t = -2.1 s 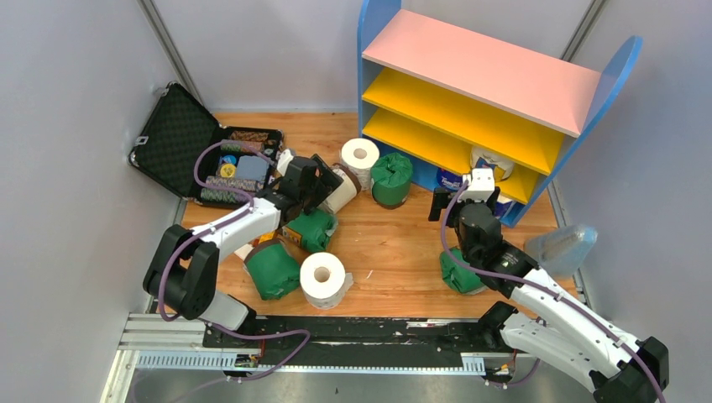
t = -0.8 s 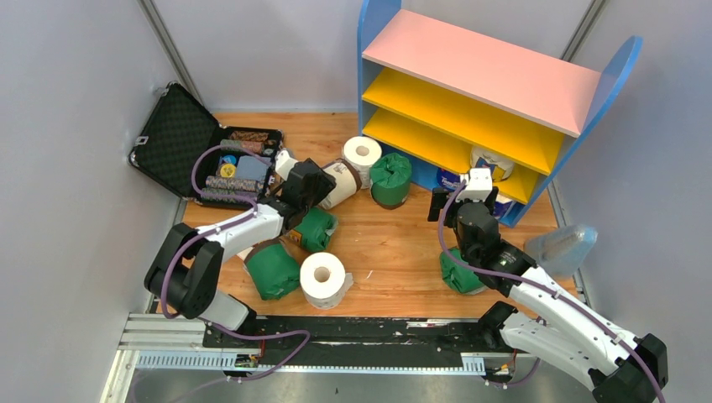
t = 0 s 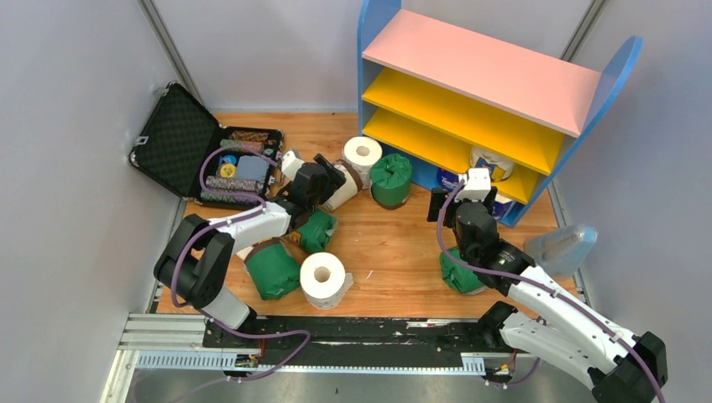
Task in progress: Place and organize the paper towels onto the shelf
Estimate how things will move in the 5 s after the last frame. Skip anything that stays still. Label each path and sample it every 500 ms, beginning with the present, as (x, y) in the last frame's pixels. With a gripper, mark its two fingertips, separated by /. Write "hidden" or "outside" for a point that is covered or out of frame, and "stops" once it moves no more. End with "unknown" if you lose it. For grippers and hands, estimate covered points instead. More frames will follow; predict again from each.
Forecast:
cream paper-wrapped roll: (339, 185) (339, 185) (339, 185) (338, 184) (342, 183) (345, 184) (365, 202) (369, 225) (370, 233) (374, 230) (382, 228)
robot's left gripper: (322, 192)/(342, 173) (316, 197)/(336, 176) (322, 192)/(341, 173) (324, 187)/(336, 175) (330, 183)/(338, 175) (342, 174)/(348, 173) (369, 203)/(376, 205) (370, 227)/(389, 232) (363, 209)/(395, 218) (282, 175)/(317, 175) (232, 196)/(270, 193)
robot's right gripper: (433, 197)/(468, 196) (434, 197)/(469, 196) (433, 197)/(468, 197) (433, 198)/(467, 197) (433, 198)/(468, 197) (434, 197)/(469, 197) (448, 194)/(484, 198) (450, 192)/(484, 196) (436, 193)/(471, 191) (402, 184)/(435, 177) (370, 218)/(401, 209)

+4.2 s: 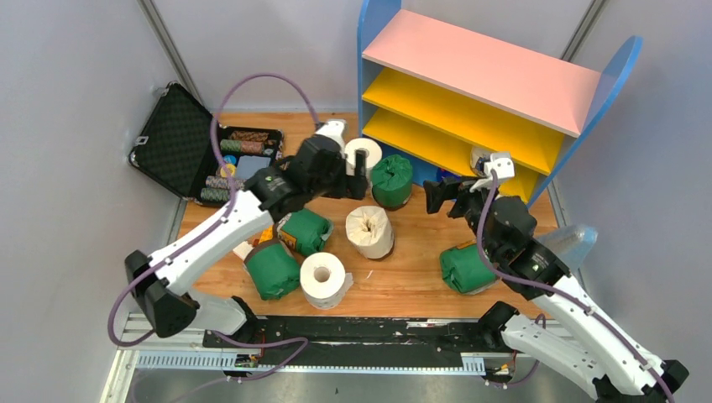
cream paper-wrapped roll: (369, 232) (378, 229) (386, 227) (395, 225) (381, 233) (375, 237) (375, 237) (375, 237) (376, 237) (380, 234) (387, 235)
robot's left gripper: (334, 181)/(367, 185) (247, 187)/(284, 185) (228, 197)/(266, 193) stops
robot's right gripper: (424, 183)/(459, 177) (384, 203)/(416, 196) (376, 225)/(408, 215) (418, 203)/(451, 193) (387, 193)/(421, 191) (365, 196)/(400, 201) (340, 201)/(374, 209) (339, 220)/(368, 231) (350, 220)/(371, 229) (363, 225)/(370, 225) (378, 236)/(383, 230)

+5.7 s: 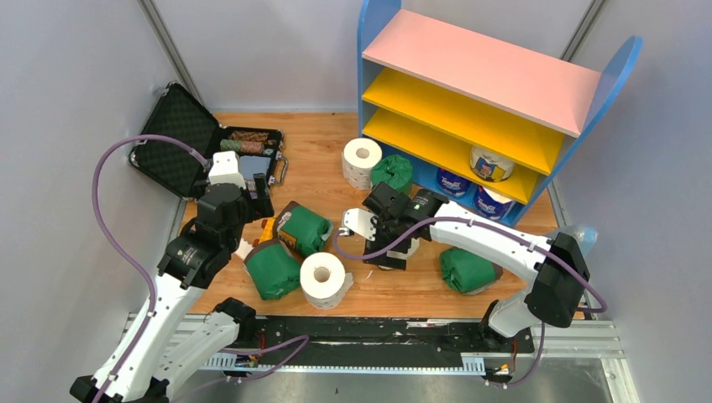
cream paper-wrapped roll: (395, 243) (394, 243) (394, 243) (394, 243) (393, 241) (394, 223) (407, 185) hidden hidden (429, 154) (426, 148)
robot's right gripper: (391, 264)/(394, 230) (390, 218)/(416, 191) (385, 214)/(419, 219) (373, 227)/(398, 233) (376, 232)/(392, 236) (379, 216)/(387, 214) (399, 181)/(405, 175) (414, 158)/(419, 151) (416, 161)/(420, 154) (417, 158)/(421, 151) (429, 138)/(432, 134)

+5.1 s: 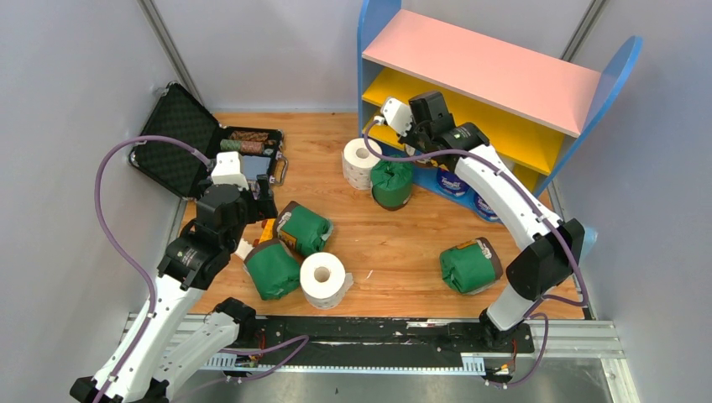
robot's right gripper: (430, 138)/(432, 134) (427, 139)/(430, 134) (419, 142)/(424, 133) (395, 162)/(399, 154) (399, 181)/(400, 178) (413, 169)/(413, 168) (417, 161)/(418, 160) (417, 158)/(418, 156) (408, 155)/(409, 153) (407, 145)/(408, 143) (410, 141)/(412, 138)

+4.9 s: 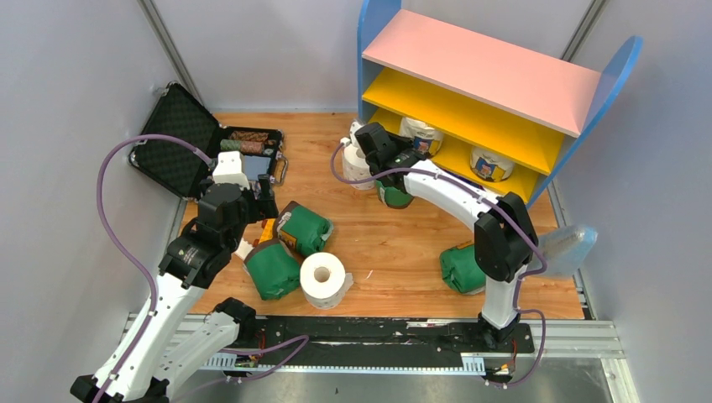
green wrapped roll: (395, 183) (395, 183) (395, 183) (395, 183) (395, 183) (395, 183) (395, 183) (395, 183) (395, 183) (388, 202) (382, 220)
robot's right gripper: (411, 142)/(412, 139) (410, 137)/(411, 134) (404, 136)/(407, 132) (421, 138)/(424, 134) (421, 139)/(424, 135) (396, 156)/(414, 142) (384, 177)/(420, 168) (377, 168)/(407, 168) (376, 172)/(399, 172) (381, 182)/(391, 180) (366, 226)/(373, 217)

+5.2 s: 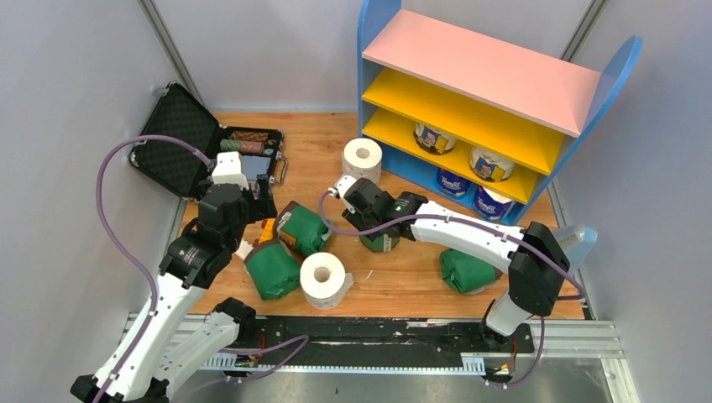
green wrapped roll: (379, 228) (379, 231) (379, 231) (382, 229) (397, 218) (402, 207) (403, 205) (403, 205) (400, 205) (393, 187) (388, 150)
robot's right gripper: (367, 229)/(374, 220) (366, 235)/(389, 210) (374, 240)/(402, 218) (367, 247)/(395, 224) (405, 229)/(435, 213) (431, 209)/(466, 204) (388, 199)/(419, 193) (377, 199)/(406, 195) (383, 200)/(400, 197) (380, 180)/(391, 176) (386, 117)/(397, 112)

